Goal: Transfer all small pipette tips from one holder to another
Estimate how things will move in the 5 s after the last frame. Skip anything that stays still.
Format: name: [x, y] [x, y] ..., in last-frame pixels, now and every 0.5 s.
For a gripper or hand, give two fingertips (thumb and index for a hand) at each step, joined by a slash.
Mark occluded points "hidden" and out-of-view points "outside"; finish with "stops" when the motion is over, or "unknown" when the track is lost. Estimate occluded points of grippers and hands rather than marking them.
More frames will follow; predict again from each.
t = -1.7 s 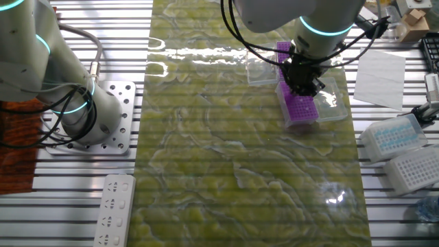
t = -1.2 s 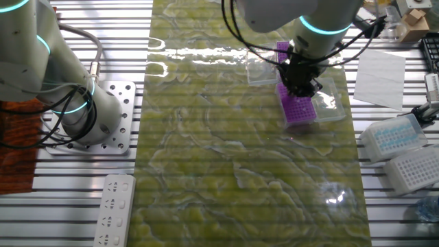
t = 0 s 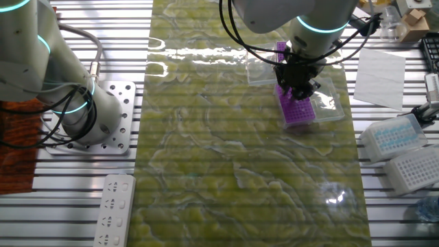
small clear pipette tip: [288, 97] [288, 97] [287, 97] [287, 95] [288, 89] [290, 71] [291, 57] [290, 53] [289, 55] stops
gripper: [287, 96]/[290, 98] [286, 97]/[289, 99] [288, 97]/[289, 98] [288, 95]/[289, 95] [290, 86]/[290, 86] [292, 65]/[292, 66] [291, 52]/[292, 53] [290, 51]/[290, 52] [289, 53]/[289, 53] stops

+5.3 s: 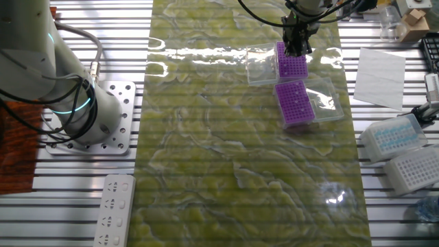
gripper: [287, 55]/[288, 56] [287, 55]/[287, 56] [288, 54]/[288, 55] [288, 54]/[288, 55] [288, 55]/[288, 56] [288, 56]/[288, 56] [288, 61]/[294, 69] [294, 79]/[299, 84] stops

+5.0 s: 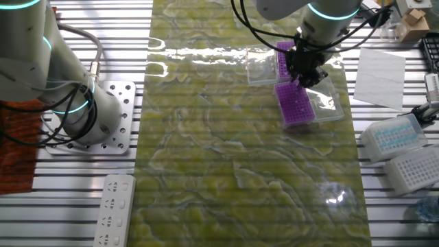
small clear pipette tip: [296, 86] [296, 86] [297, 85] [299, 76] [298, 66] [297, 59] stops
gripper: [294, 83]/[299, 87] [294, 83]/[299, 87] [298, 84]/[298, 85] [299, 75]/[300, 76] [298, 64]/[299, 64] [297, 56]/[298, 56] stops

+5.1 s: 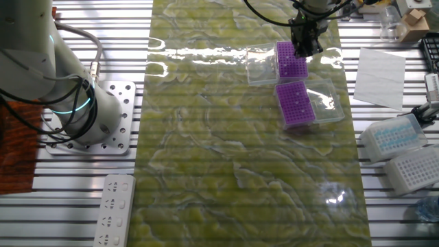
small clear pipette tip: [301, 96] [301, 96] [301, 96] [301, 96] [301, 96] [301, 96] [301, 96] [301, 96] [301, 91] [300, 82] [300, 81]
gripper: [297, 57]/[297, 57] [297, 58]/[297, 58] [297, 61]/[302, 66] [295, 77]/[303, 84] [296, 88]/[301, 93] [295, 91]/[301, 95] [295, 92]/[300, 96] [298, 94]/[298, 94] [300, 88]/[301, 89] [300, 77]/[300, 78] [300, 78]/[300, 78]

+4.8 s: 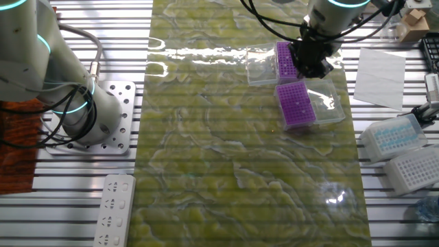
small clear pipette tip: [297, 108] [297, 108] [297, 108] [297, 108] [297, 108] [297, 108] [297, 108] [297, 107] [297, 106] [300, 90] [300, 74]
gripper: [300, 78]/[300, 78] [300, 80]/[300, 80] [300, 86]/[300, 86] [297, 98]/[301, 101] [295, 100]/[301, 104] [294, 101]/[300, 105] [294, 102]/[300, 106] [294, 103]/[300, 106] [297, 103]/[298, 103] [300, 87]/[301, 87] [300, 71]/[300, 71]

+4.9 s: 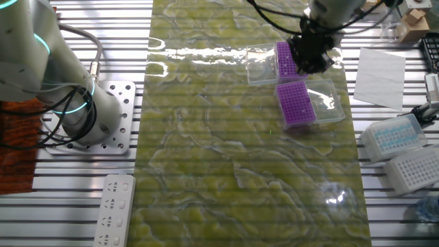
human hand: outside outside outside outside outside outside outside outside outside [389, 31]/[385, 30] [361, 25]/[357, 24]
gripper: [299, 73]/[300, 74] [300, 66]/[301, 66] [300, 66]/[300, 67] [300, 66]/[300, 67] [299, 67]/[300, 67] [299, 67]/[299, 68] [299, 68]/[299, 69] [296, 65]/[302, 71] [294, 56]/[299, 61] [294, 55]/[294, 55] [293, 54]/[293, 54]

